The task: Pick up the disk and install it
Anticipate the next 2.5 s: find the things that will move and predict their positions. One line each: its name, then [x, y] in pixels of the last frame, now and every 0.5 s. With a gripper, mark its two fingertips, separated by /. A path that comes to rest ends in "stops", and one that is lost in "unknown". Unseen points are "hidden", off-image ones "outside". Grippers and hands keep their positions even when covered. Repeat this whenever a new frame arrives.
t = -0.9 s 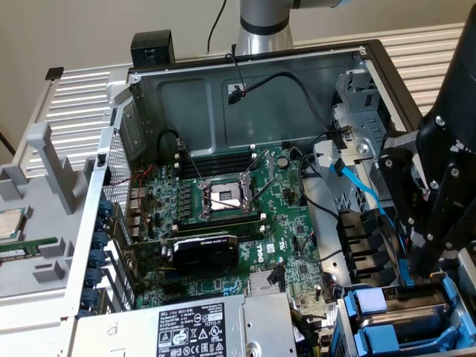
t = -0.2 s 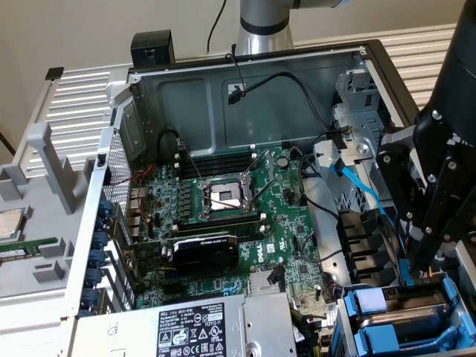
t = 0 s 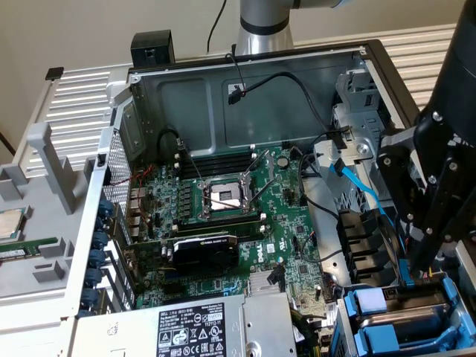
black robot gripper: [415, 268]/[422, 272] [417, 268]/[425, 272] [419, 266]/[426, 269] [420, 263]/[427, 267] stops

